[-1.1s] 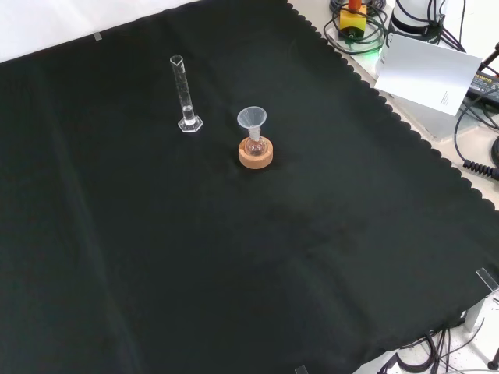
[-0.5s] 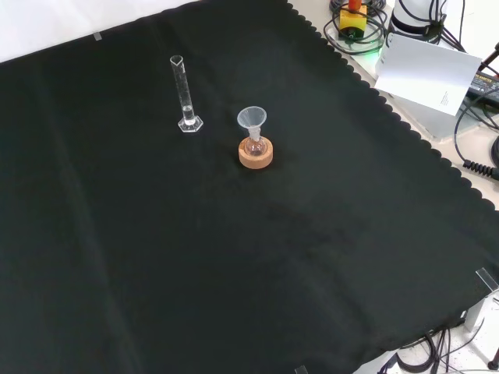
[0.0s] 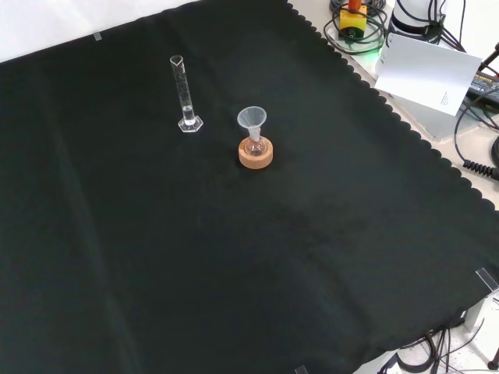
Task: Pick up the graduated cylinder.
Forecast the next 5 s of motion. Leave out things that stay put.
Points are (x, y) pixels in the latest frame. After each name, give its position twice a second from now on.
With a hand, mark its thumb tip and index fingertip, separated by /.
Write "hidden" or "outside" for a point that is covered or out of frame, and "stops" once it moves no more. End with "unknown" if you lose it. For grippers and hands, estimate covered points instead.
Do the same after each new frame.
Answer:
five-fingered robot hand: outside outside outside outside (201, 33)/(153, 22) (190, 20)/(143, 5) outside (193, 55)/(146, 45) (194, 59)/(148, 50) (197, 68)/(152, 60) (199, 78)/(157, 72)

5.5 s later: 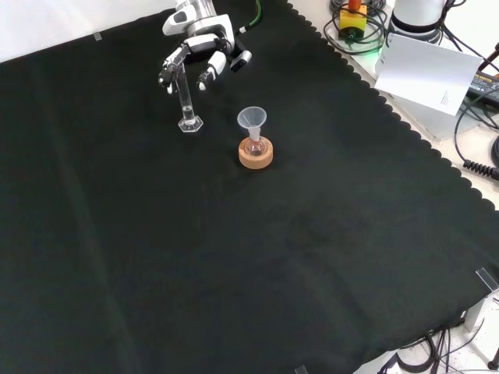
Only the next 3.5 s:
clear graduated cylinder: (184, 95) (184, 95) (184, 95) (184, 95) (183, 94) (183, 93) (184, 91) (183, 83)
five-fingered robot hand: (202, 87)/(161, 83) (200, 89)/(161, 86) (197, 92)/(160, 88) (195, 94)/(159, 91) (193, 95)/(160, 93) (191, 97)/(163, 96) (191, 96)/(170, 96) (192, 92)/(170, 89)

